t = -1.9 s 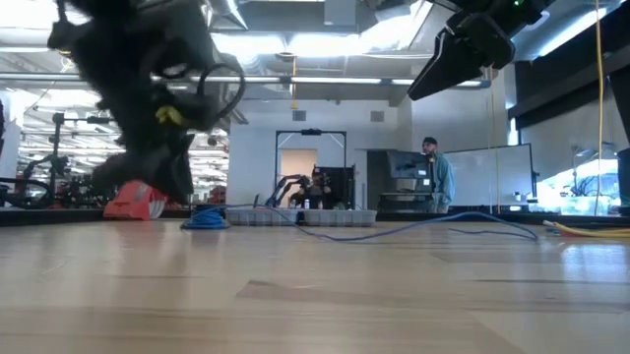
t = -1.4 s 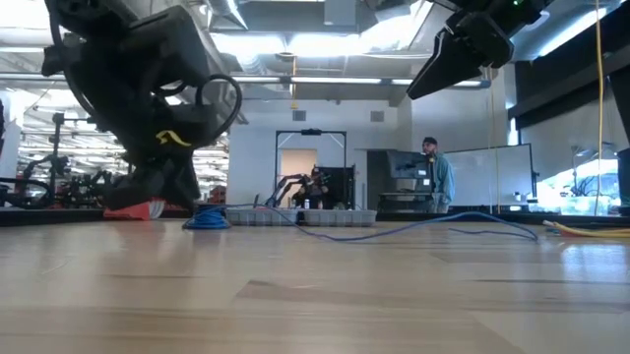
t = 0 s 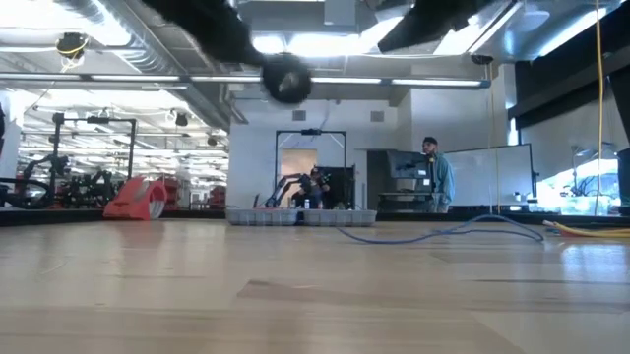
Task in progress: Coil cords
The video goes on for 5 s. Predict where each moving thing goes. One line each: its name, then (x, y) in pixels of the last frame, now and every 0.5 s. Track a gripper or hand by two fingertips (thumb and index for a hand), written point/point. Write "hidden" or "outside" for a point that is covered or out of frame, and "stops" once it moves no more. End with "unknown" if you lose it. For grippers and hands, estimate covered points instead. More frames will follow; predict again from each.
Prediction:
coiled blue cord: (286, 79) (310, 42) (314, 33) (318, 24) (319, 19) (309, 29) (297, 42) (282, 65) (268, 68) (274, 50) (247, 98)
hand on the right: outside outside outside outside outside outside (113, 199)/(109, 212) (217, 204)/(220, 211) (226, 210)/(223, 217) (308, 202)/(302, 212) (365, 208)/(370, 214)
robot's left gripper: (275, 70)/(275, 70) (298, 32)/(298, 32) (297, 35)/(297, 35) (295, 45)/(295, 45) (305, 7)/(305, 7) (291, 48)/(291, 48) (285, 21)/(285, 21) (271, 56)/(271, 56) (248, 65)/(248, 65) (270, 30)/(270, 30) (241, 90)/(241, 90)
robot's right gripper: (378, 46)/(379, 49) (355, 45)/(359, 46) (346, 57)/(347, 58) outside (352, 83)/(352, 83) (354, 20)/(354, 20) (398, 99)/(398, 99) (434, 11)/(435, 10) outside (456, 104)/(456, 103) outside

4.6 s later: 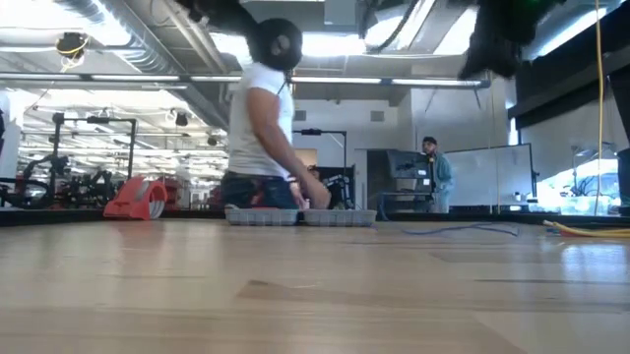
coiled blue cord: (277, 45) (240, 111) (246, 107) (267, 77) (277, 59) (277, 59) (274, 67) (302, 33) (291, 61) (287, 44) (262, 85)
hand on the right: (328, 200)/(322, 210) (374, 210)/(382, 214) (382, 164)/(379, 171) (454, 158)/(462, 163) (451, 211)/(460, 215) (485, 209)/(492, 214) (451, 209)/(456, 215) (437, 206)/(442, 212) (439, 204)/(443, 210) (474, 211)/(480, 215) (490, 210)/(496, 215)
robot's left gripper: (265, 35)/(265, 35) (233, 100)/(233, 100) (238, 97)/(238, 97) (264, 59)/(264, 59) (266, 53)/(266, 53) (266, 53)/(266, 53) (263, 61)/(263, 61) (289, 29)/(289, 29) (279, 55)/(279, 55) (275, 40)/(275, 40) (251, 86)/(251, 86)
robot's right gripper: (459, 79)/(459, 79) outside (465, 0)/(464, 0) (389, 83)/(391, 79) (305, 99)/(310, 97) (288, 104)/(289, 103) (304, 30)/(304, 30) (328, 106)/(328, 106) outside (396, 92)/(396, 92) outside

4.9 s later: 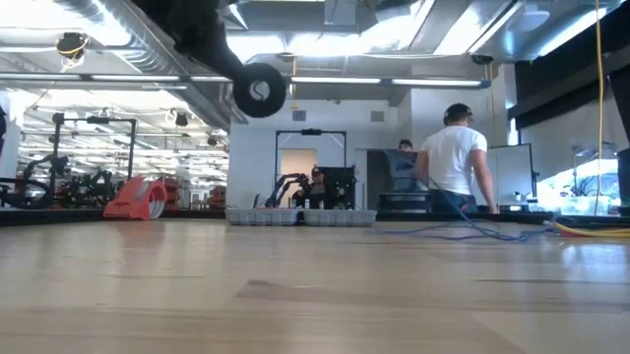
coiled blue cord: (259, 90) (275, 65) (263, 72) (274, 63) (285, 54) (296, 45) (295, 44) (294, 43) (293, 45) (303, 40) (309, 40)
hand on the right: (489, 210)/(495, 215) (495, 209)/(501, 214) outside outside outside (439, 197)/(440, 202) (440, 200)/(441, 205) stops
robot's left gripper: (250, 83)/(250, 83) (263, 58)/(263, 58) (253, 62)/(253, 62) (237, 112)/(237, 112) (257, 62)/(257, 62) (283, 40)/(283, 40) (282, 39)/(282, 39) (281, 37)/(281, 37) (279, 41)/(279, 41) (288, 33)/(288, 33) (296, 36)/(296, 36)
robot's right gripper: (392, 5)/(392, 5) (382, 85)/(382, 85) (458, 65)/(458, 65) outside (445, 67)/(445, 67) (481, 125)/(476, 120) (419, 93)/(421, 83) (401, 107)/(409, 96) (350, 128)/(355, 120) (309, 93)/(312, 99) (309, 95)/(310, 96)

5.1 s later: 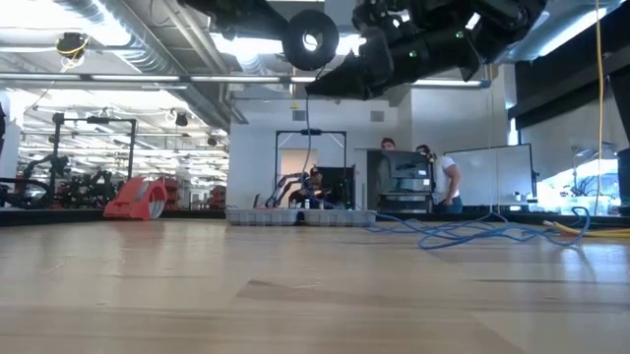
coiled blue cord: (310, 40) (310, 27) (311, 14) (309, 8) (301, 37) (309, 69) (312, 27) (307, 18) (302, 34) (304, 59) (313, 57)
hand on the right: (442, 202)/(444, 206) (441, 202)/(443, 206) (440, 202)/(442, 206) (440, 201)/(442, 206) (449, 201)/(451, 206) (466, 201)/(469, 206) (483, 197)/(485, 203) (480, 188)/(483, 193) (463, 172)/(460, 177) (467, 165)/(461, 170) (459, 167)/(453, 172)
robot's left gripper: (296, 36)/(296, 36) (286, 58)/(286, 58) (305, 32)/(305, 32) outside (283, 32)/(283, 32) (302, 70)/(302, 70) (295, 18)/(295, 18) (292, 10)/(292, 10) (285, 35)/(285, 35) (294, 40)/(294, 40) (305, 38)/(305, 38)
robot's right gripper: (307, 89)/(307, 90) (326, 74)/(326, 74) outside (355, 108)/(355, 107) (378, 84)/(378, 84) outside (365, 99)/(365, 99) (399, 113)/(402, 103) (403, 64)/(403, 54) (389, 72)/(382, 71) (371, 65)/(368, 66)

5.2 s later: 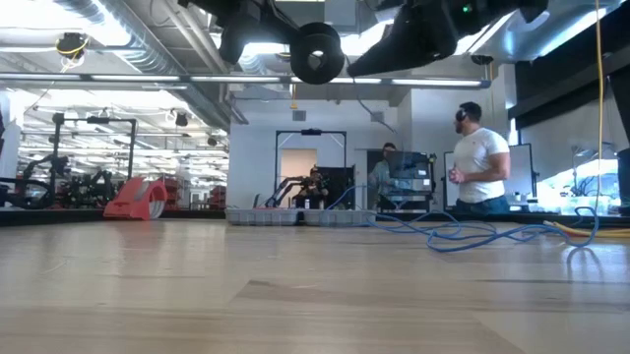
coiled blue cord: (317, 54) (317, 54) (317, 54) (317, 56) (317, 59) (313, 0) (304, 48) (309, 0) (277, 57) (276, 73) (280, 70)
hand on the right: (455, 168)/(449, 174) (426, 167)/(420, 173) (390, 162)/(384, 167) (359, 167)/(352, 173) (330, 178)/(323, 187) (309, 181)/(302, 189) (277, 178)/(270, 185) (278, 201)/(280, 209) (252, 204)/(254, 211) (229, 208)/(231, 215) (102, 198)/(97, 208)
robot's left gripper: (305, 38)/(305, 38) (305, 38)/(305, 38) (305, 39)/(305, 39) (305, 39)/(305, 39) (305, 45)/(305, 45) outside (291, 38)/(291, 38) outside (270, 39)/(270, 39) (272, 56)/(272, 56) (275, 52)/(275, 52)
robot's right gripper: (350, 72)/(349, 72) (346, 75)/(346, 74) (369, 67)/(369, 66) (345, 86)/(346, 85) (338, 24)/(337, 24) (380, 97)/(380, 97) outside (367, 98)/(367, 98) (408, 68)/(408, 68) (384, 67)/(385, 64) (384, 80)/(385, 75)

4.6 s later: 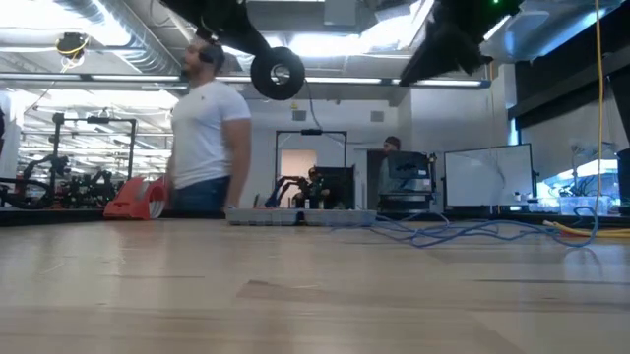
coiled blue cord: (278, 74) (281, 69) (291, 77) (293, 76) (293, 76) (300, 65) (302, 68) (302, 69) (302, 71) (320, 30) (311, 41)
hand on the right: (224, 209)/(227, 216) (72, 195)/(64, 206) (14, 196)/(13, 208) outside outside outside outside outside outside outside outside
robot's left gripper: (274, 55)/(274, 55) (276, 50)/(276, 50) (287, 55)/(287, 55) (290, 54)/(290, 54) (290, 54)/(290, 54) (296, 45)/(296, 45) (298, 49)/(298, 49) (298, 49)/(298, 49) (297, 50)/(297, 50) (310, 16)/(310, 16) (307, 32)/(307, 32)
robot's right gripper: (399, 83)/(400, 76) (373, 73)/(375, 70) (350, 100)/(351, 96) (348, 98)/(349, 94) (348, 98)/(348, 94) (347, 97)/(347, 93) (335, 81)/(336, 79) (332, 74)/(331, 76) (337, 69)/(337, 69) (344, 93)/(344, 93) outside

